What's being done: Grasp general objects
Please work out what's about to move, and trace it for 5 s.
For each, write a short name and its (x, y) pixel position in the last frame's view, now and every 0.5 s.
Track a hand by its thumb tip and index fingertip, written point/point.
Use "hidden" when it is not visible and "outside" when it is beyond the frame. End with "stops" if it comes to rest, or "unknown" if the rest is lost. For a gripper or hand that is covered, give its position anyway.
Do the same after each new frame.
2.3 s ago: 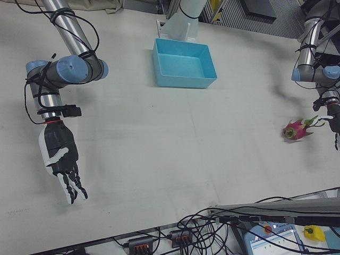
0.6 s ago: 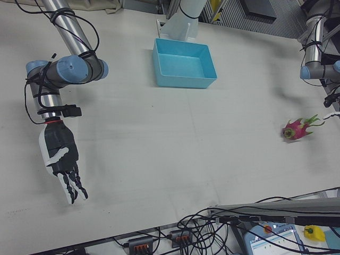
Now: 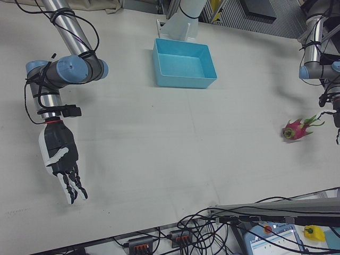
right robot hand: (317, 118)/(337, 143) (306, 111)/(324, 144) (305, 110)/(324, 142) (305, 111)/(326, 139) (303, 111)/(322, 140) (299, 112)/(317, 142) (293, 115)/(310, 144) (287, 117)/(303, 146) (283, 120)/(298, 147) (282, 121)/(294, 147) (284, 120)/(290, 145)

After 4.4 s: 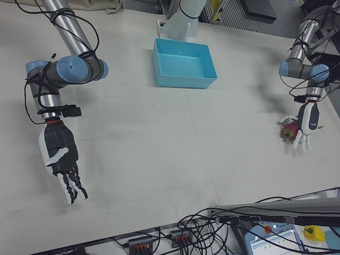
pink dragon fruit: (296, 130) (296, 129) (296, 128) (300, 120) (303, 113) (297, 100) (281, 82) (265, 64) (249, 49) (232, 34) (227, 33)
right robot hand: (281, 122)/(295, 148) (284, 120)/(291, 145) (287, 119)/(288, 143) (292, 111)/(292, 134) (297, 103)/(298, 125) (294, 91)/(292, 109) (285, 74)/(275, 86) (275, 58)/(259, 63) (261, 43)/(241, 43) (243, 28)/(224, 26) (239, 25)/(220, 27)

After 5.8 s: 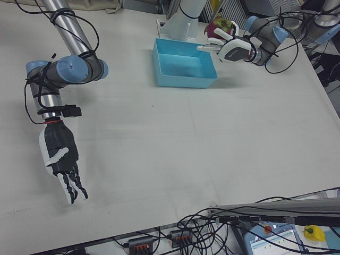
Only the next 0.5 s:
pink dragon fruit: (220, 31) (198, 49)

